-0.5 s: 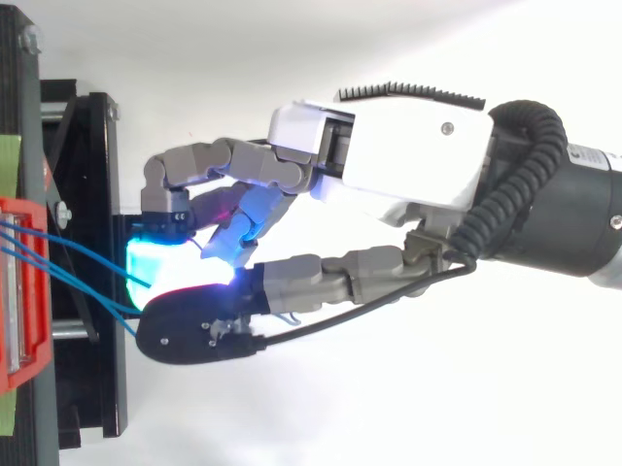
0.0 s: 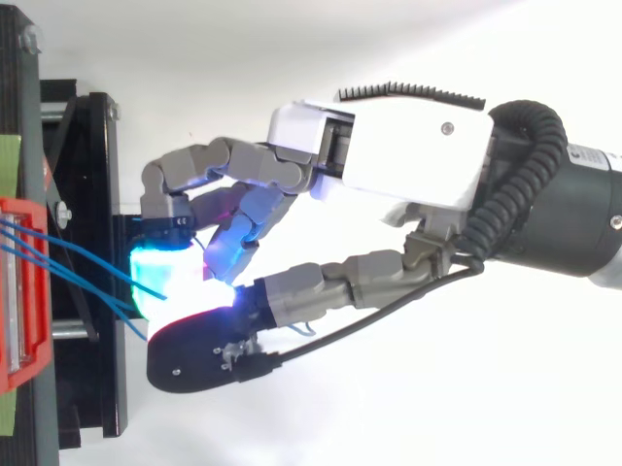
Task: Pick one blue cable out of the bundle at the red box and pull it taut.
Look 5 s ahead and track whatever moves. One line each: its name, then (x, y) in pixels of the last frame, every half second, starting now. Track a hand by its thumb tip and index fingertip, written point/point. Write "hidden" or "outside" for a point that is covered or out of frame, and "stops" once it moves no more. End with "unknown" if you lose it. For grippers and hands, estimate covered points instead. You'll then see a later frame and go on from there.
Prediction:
blue cable: (153, 292) (156, 291) (159, 289) (164, 286) (172, 292) (181, 293) (185, 270) stops
robot hand: (154, 342)/(159, 313) (168, 345)/(174, 319) (182, 348)/(189, 325) (201, 348)/(209, 330) (228, 362)/(235, 345) (289, 377)/(287, 359) (361, 369)/(345, 354) stops

